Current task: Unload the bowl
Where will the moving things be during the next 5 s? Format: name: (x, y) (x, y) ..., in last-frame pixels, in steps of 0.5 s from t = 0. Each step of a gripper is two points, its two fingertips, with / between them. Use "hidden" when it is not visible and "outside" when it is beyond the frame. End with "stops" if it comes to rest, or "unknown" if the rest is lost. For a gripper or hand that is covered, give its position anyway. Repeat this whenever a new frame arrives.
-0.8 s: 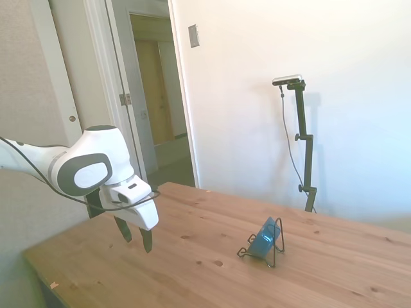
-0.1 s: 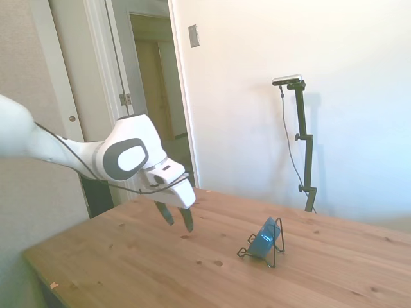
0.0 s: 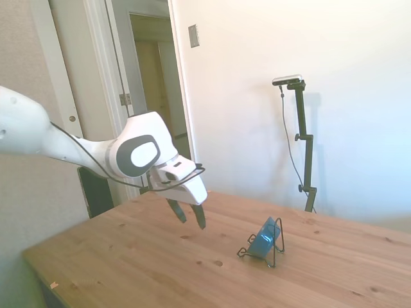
blue bowl: (264, 239) (264, 239) (264, 239) (264, 239) (264, 239) (264, 239) (263, 237) (256, 224) (226, 212) (175, 223) (177, 241)
gripper: (203, 226)/(186, 220) (252, 230)/(235, 224) (267, 231)/(252, 224) (267, 237)/(253, 231) (271, 241)/(258, 234) (269, 241)/(261, 237) (266, 239)/(263, 238) (264, 232)/(264, 232) (227, 201)/(227, 201) (182, 225)/(182, 225) (185, 247)/(185, 247)

